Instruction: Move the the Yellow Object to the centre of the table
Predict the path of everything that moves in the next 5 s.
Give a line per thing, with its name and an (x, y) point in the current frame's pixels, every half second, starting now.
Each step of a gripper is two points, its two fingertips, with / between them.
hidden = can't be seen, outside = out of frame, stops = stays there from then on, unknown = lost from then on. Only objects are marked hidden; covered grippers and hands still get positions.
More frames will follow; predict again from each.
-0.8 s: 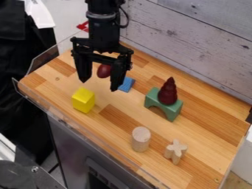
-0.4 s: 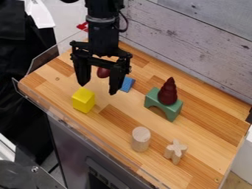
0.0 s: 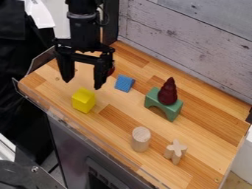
yellow cube: (83, 100) (84, 100) (85, 101) (87, 101) (95, 101) (109, 120) (109, 128) (111, 131) (114, 127) (114, 122) (111, 118)
black robot gripper: (67, 82)/(97, 89) (68, 92)/(96, 99) (70, 102)/(95, 109) (74, 107)/(94, 113) (80, 107)/(101, 114) (93, 125)/(114, 134) (93, 132)/(114, 142) (95, 135)/(115, 145) (98, 132)/(118, 141) (99, 127)/(118, 135) (97, 125)/(116, 132)

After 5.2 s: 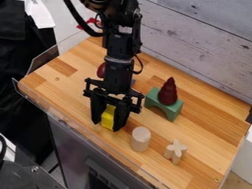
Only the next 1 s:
black robot gripper: (96, 123)/(115, 131) (93, 120)/(118, 128) (90, 98)/(121, 110)

